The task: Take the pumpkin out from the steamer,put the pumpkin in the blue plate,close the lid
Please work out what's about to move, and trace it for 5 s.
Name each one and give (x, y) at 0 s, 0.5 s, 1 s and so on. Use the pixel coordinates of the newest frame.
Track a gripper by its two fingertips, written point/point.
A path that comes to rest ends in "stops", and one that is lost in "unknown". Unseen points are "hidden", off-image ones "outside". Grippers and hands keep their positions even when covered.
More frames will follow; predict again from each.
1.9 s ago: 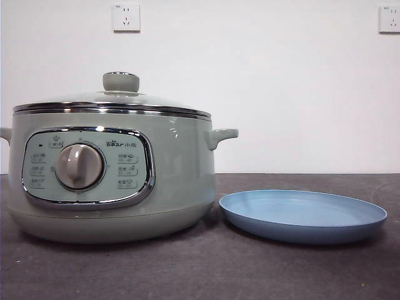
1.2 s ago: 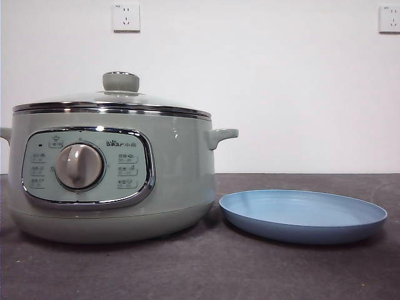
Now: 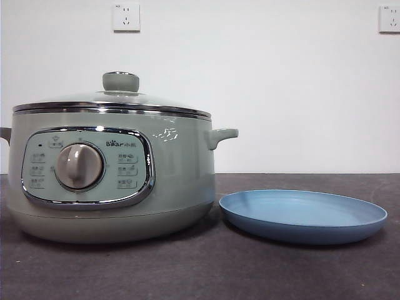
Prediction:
glass lid with knob: (112, 99) (112, 99) (112, 99) (112, 99) (112, 99) (112, 99) (112, 99) (112, 99) (109, 94) (73, 30) hidden
left gripper: outside outside (8, 2)/(31, 0) (17, 12)/(47, 0) (76, 28)/(114, 0) (106, 74)/(145, 55) (105, 92)/(146, 83) (109, 92)/(139, 88) (109, 91)/(139, 88) outside outside
right gripper: outside outside outside outside outside outside outside outside outside (306, 0)/(339, 4) (208, 0)/(249, 17)

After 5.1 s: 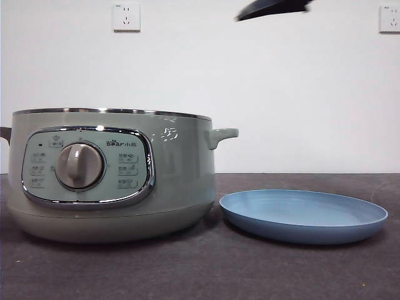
glass lid with knob: hidden hidden hidden hidden hidden hidden hidden hidden (59, 1) (83, 42) (109, 87)
orange pumpkin: hidden hidden hidden (130, 97) (288, 17) (368, 83) (319, 171) (310, 200) stops
left gripper: outside outside outside outside outside outside outside outside outside (91, 47)/(123, 47) (103, 73)/(134, 73)
right gripper: (194, 0)/(236, 19) (111, 45)/(168, 66) (87, 137)/(150, 149) (98, 107)/(157, 109) (259, 18)/(314, 9) (334, 97)/(393, 80) (287, 174)/(350, 165) (280, 182)/(343, 178) (287, 89)/(350, 101) (315, 20)/(370, 35) (331, 0)/(381, 12)

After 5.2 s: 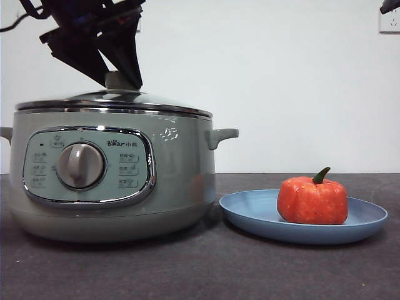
left gripper: (110, 88)/(141, 88) (109, 89)/(140, 89) (108, 85)/(141, 81) (77, 26)/(109, 23) (43, 7)/(65, 0) (9, 16)/(16, 0) (4, 20)/(9, 0) outside outside outside outside
right gripper: (331, 0)/(381, 12) (331, 0)/(381, 12) (335, 0)/(384, 15) (344, 8)/(385, 22) (341, 8)/(373, 19) (332, 1)/(357, 13) stops

